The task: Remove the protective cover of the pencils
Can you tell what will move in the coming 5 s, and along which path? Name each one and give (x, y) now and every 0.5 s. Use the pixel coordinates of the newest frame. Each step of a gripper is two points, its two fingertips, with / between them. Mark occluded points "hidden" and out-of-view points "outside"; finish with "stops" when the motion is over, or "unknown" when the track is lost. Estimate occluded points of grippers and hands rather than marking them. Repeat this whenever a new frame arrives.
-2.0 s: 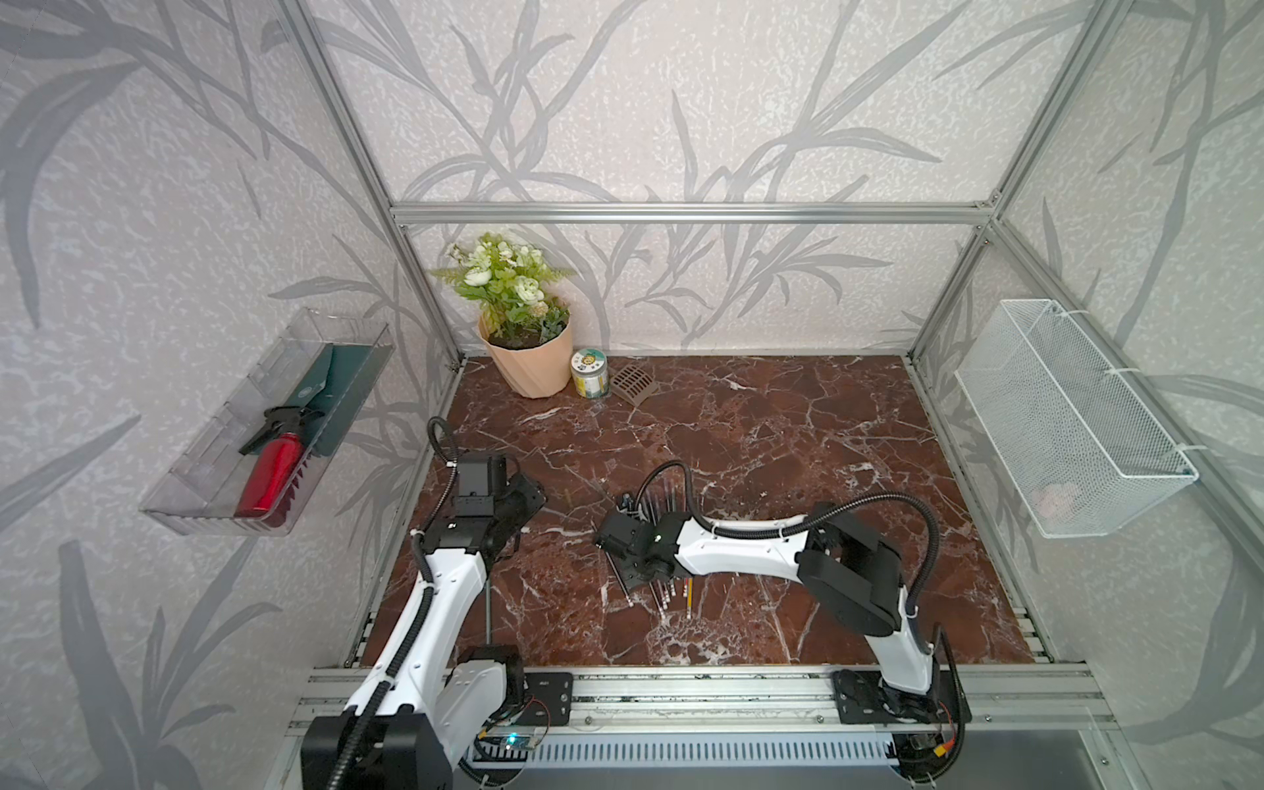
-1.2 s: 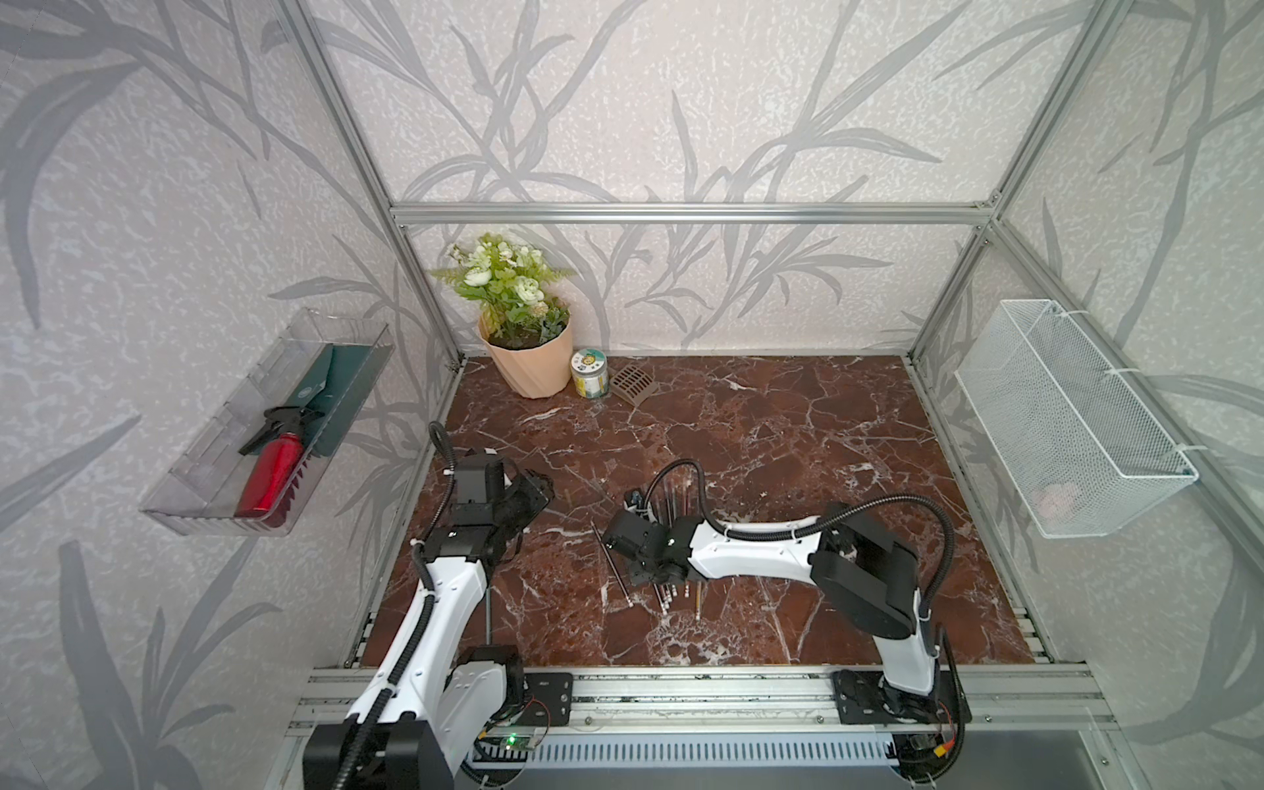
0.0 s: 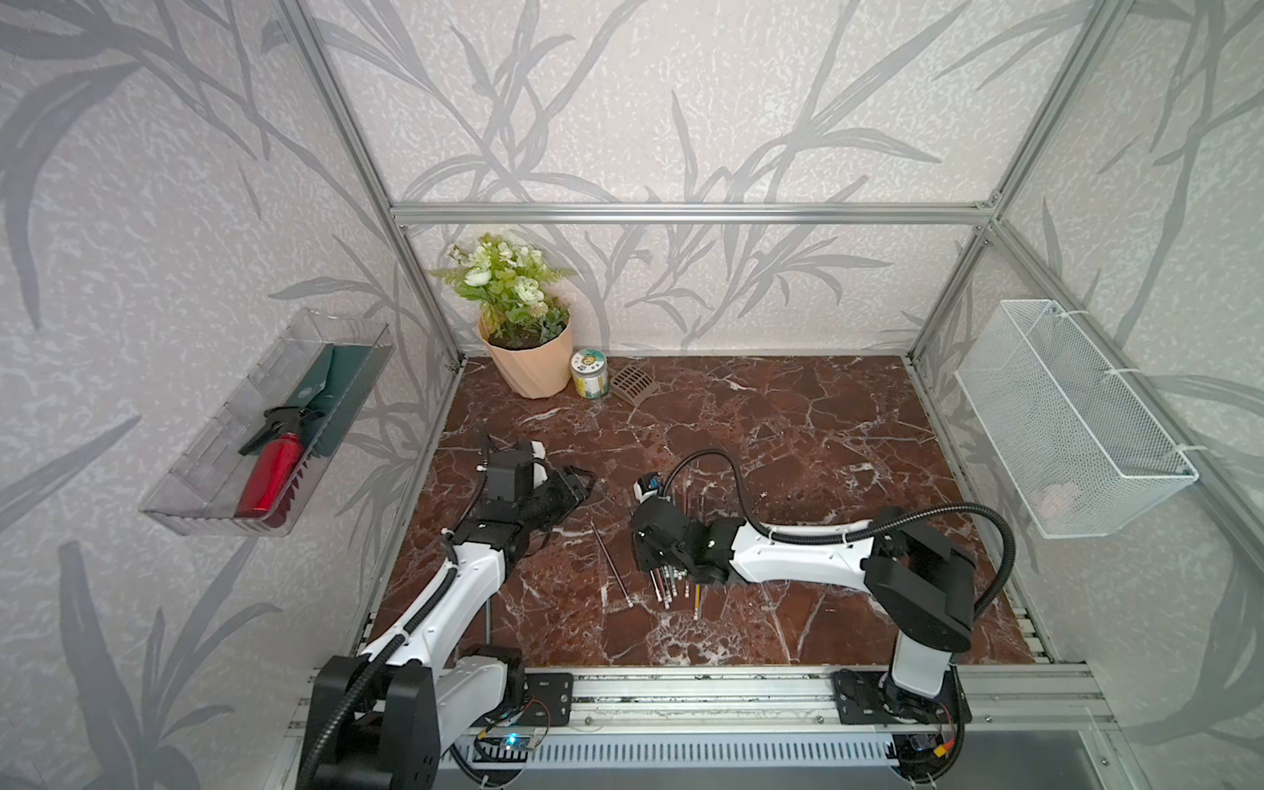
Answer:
dark blue pencil: (642, 553) (636, 551) (632, 551) (633, 551) (634, 551) (638, 558) (646, 571) (643, 574) (631, 576) stops
left gripper: (589, 470)/(594, 484) (614, 478)/(616, 492) (620, 482)/(618, 494) (619, 488)/(617, 496) (617, 492)/(615, 498) (614, 489)/(612, 495) (604, 481)/(601, 486) (587, 476)/(583, 482) (587, 480)/(583, 486) (593, 484)/(589, 490) (598, 486)/(590, 493)

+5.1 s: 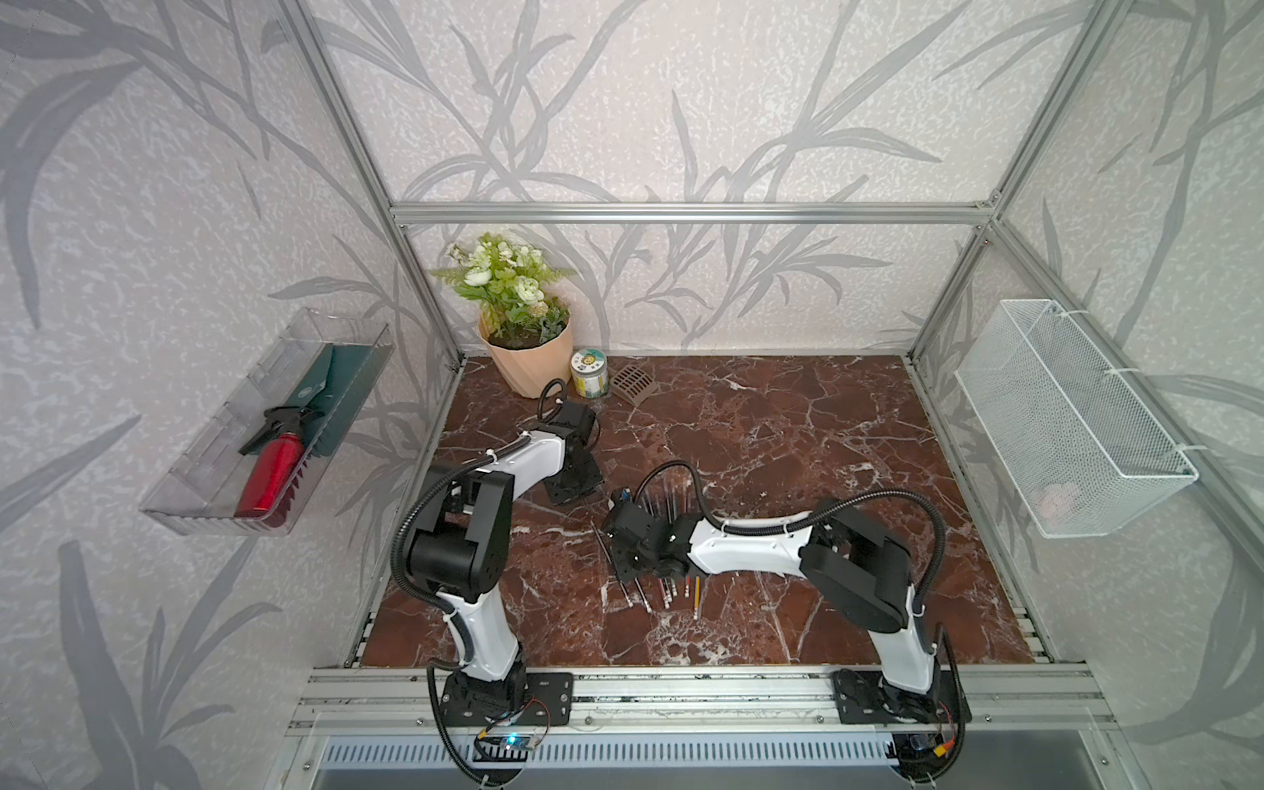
left gripper: (598, 486)/(591, 494) (600, 484)/(591, 496) (600, 484)/(591, 496) (600, 481)/(590, 493) (596, 477)/(588, 489) (589, 472)/(586, 484) (581, 468)/(583, 482) stops
right gripper: (618, 551)/(624, 549) (618, 551)/(624, 549) (614, 549)/(622, 547) (614, 548)/(626, 544) (629, 541)/(641, 537) (645, 537)/(659, 533) (638, 538)/(652, 534) stops

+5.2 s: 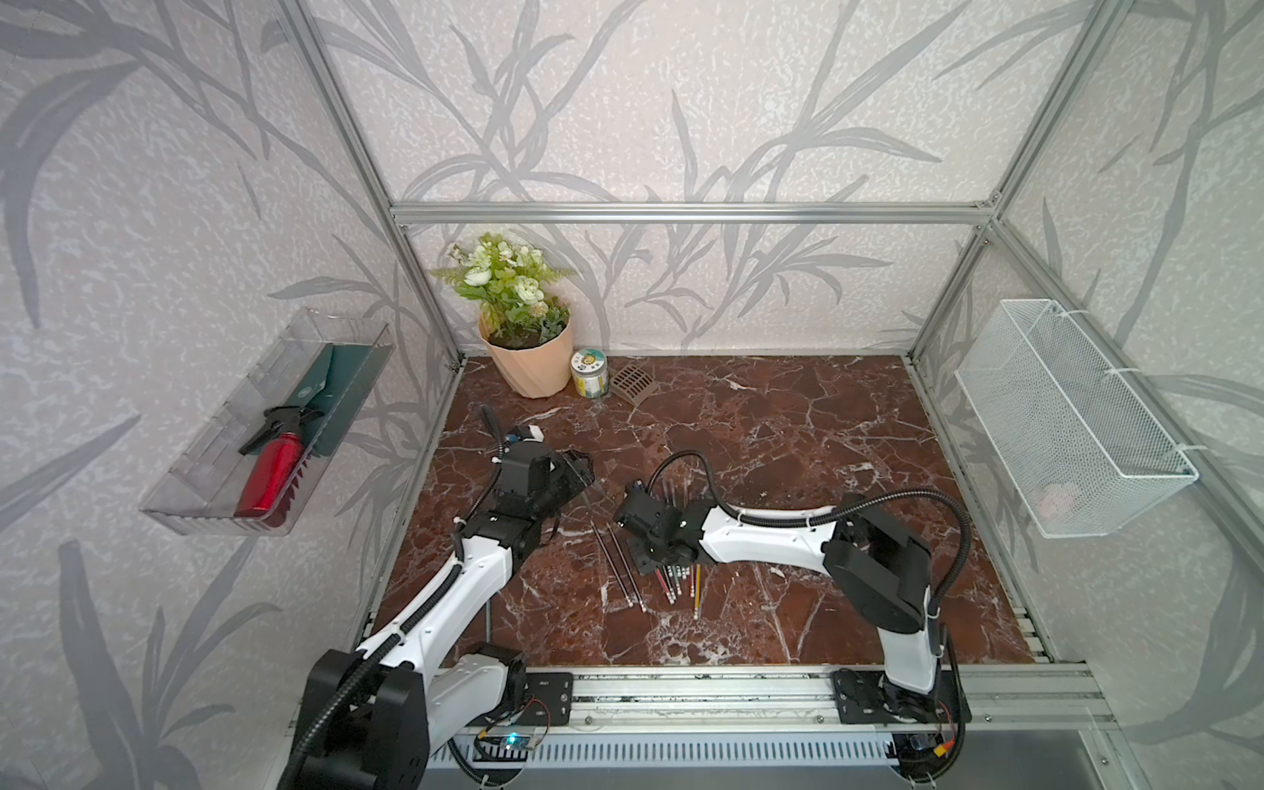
red pencil: (654, 559) (649, 550) (641, 540) (635, 532) (636, 529) (637, 531) (641, 534) (644, 537) (645, 543) (648, 551) (640, 559)
left gripper: (587, 458)/(591, 478) (601, 457)/(605, 475) (613, 462)/(614, 479) (619, 471)/(618, 485) (620, 478)/(618, 487) (621, 480)/(619, 486) (622, 480)/(620, 486) (622, 480)/(620, 486) (623, 481)/(621, 487) (623, 483)/(621, 489) (598, 481)/(596, 487)
right gripper: (642, 541)/(648, 539) (639, 532)/(645, 530) (632, 523)/(638, 521) (627, 516)/(633, 514) (628, 513)/(634, 512) (630, 515)/(636, 513) (633, 518)/(639, 516) (635, 521)/(641, 519) (635, 528)/(641, 526) (638, 537)/(644, 535) (630, 545)/(636, 544)

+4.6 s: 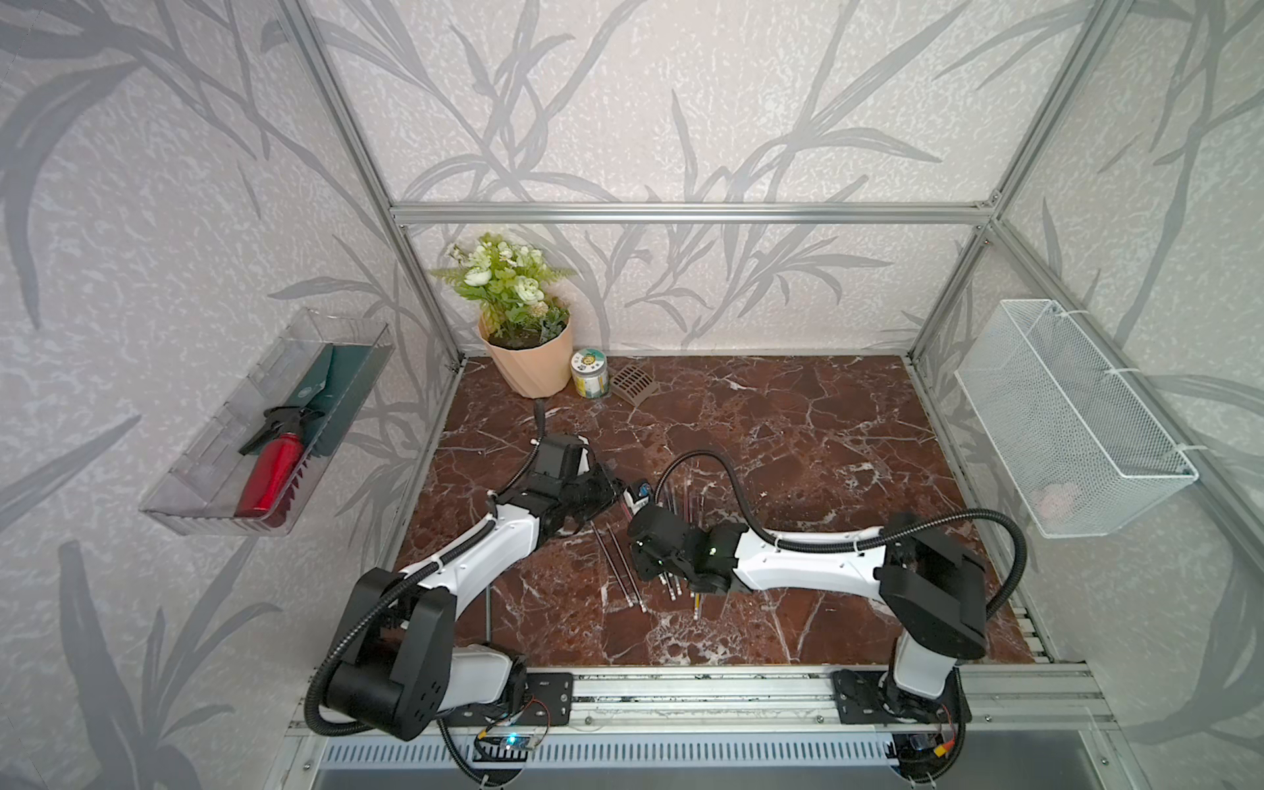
left gripper: (622, 484)/(620, 490) (593, 480)/(591, 486) (579, 478)/(577, 484) (569, 487)/(565, 493) (562, 494)/(558, 500) stops

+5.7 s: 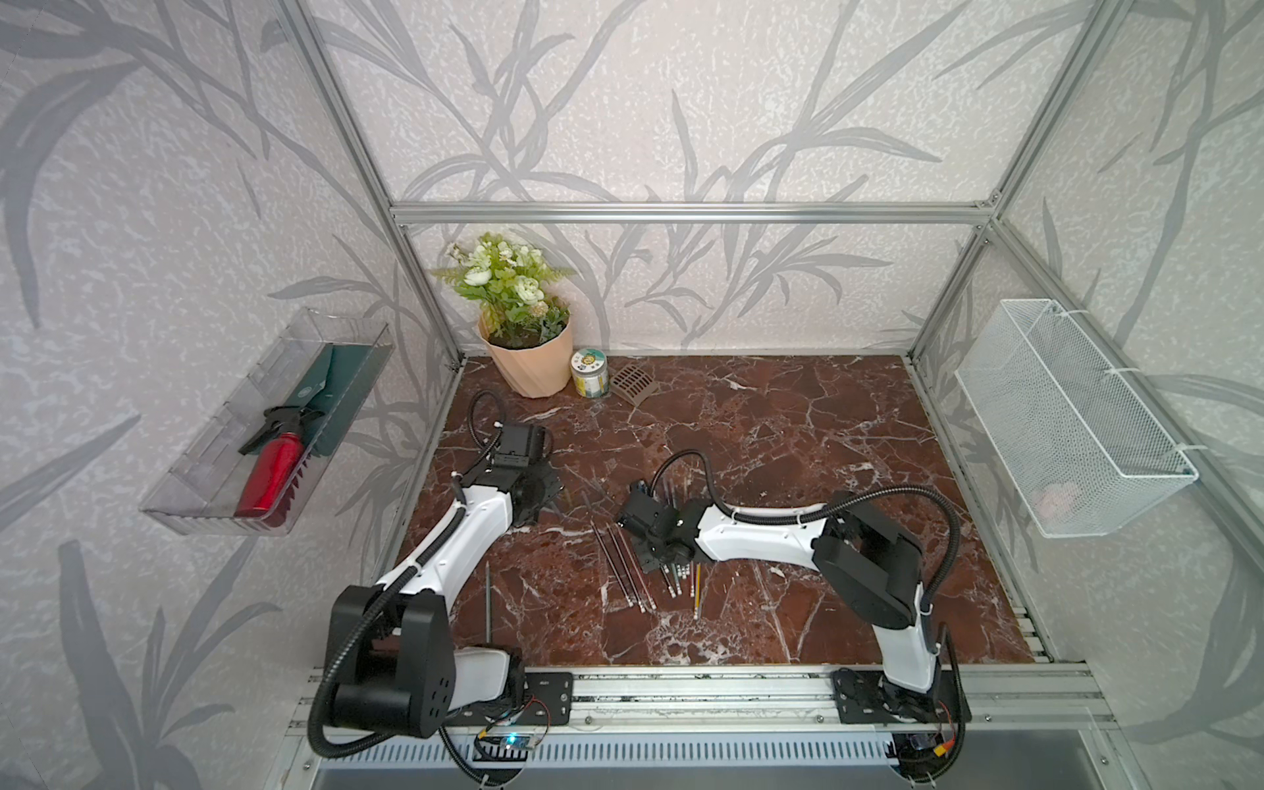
left gripper: (559, 488)/(555, 502) (555, 480)/(557, 496) (557, 480)/(559, 496) (559, 480)/(561, 496) (559, 480)/(561, 496) (566, 477)/(568, 493) (589, 468)/(590, 484) (619, 468)/(615, 484) stops

